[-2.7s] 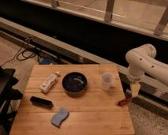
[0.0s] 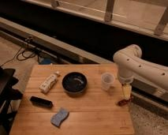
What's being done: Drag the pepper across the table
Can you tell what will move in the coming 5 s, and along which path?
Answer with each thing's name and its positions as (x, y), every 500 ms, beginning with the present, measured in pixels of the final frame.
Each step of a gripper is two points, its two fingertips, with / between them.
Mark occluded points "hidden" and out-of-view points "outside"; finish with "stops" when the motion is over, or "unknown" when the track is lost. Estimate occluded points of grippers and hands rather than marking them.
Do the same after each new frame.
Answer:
robot's right gripper: (126, 98)/(119, 82) (125, 95)/(118, 78) (130, 96)/(126, 79) (137, 101)/(134, 84) (133, 101)/(129, 85) (128, 102)/(124, 86) (127, 103)/(122, 87) (128, 104)/(124, 86) (130, 106)/(126, 89) (129, 107)/(126, 91) (128, 109)/(125, 93)

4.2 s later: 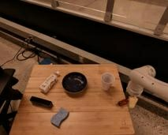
dark red pepper: (125, 102) (125, 102) (125, 102) (126, 101) (126, 101) (125, 100) (117, 99) (110, 102) (105, 105) (106, 104) (97, 105)
robot's right gripper: (130, 107)/(127, 90) (130, 108)/(126, 92) (128, 109)/(124, 94) (125, 106)/(123, 98) (124, 102)/(124, 101) (124, 102)/(124, 101) (115, 98)/(115, 97) (107, 104)/(107, 103) (102, 107)/(102, 106) (105, 106)/(104, 105) (95, 108)/(95, 107)

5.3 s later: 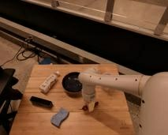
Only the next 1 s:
dark red pepper: (90, 106) (82, 107) (77, 109)
robot's right gripper: (88, 109)/(88, 108) (79, 110)/(79, 109) (74, 113)/(73, 113)

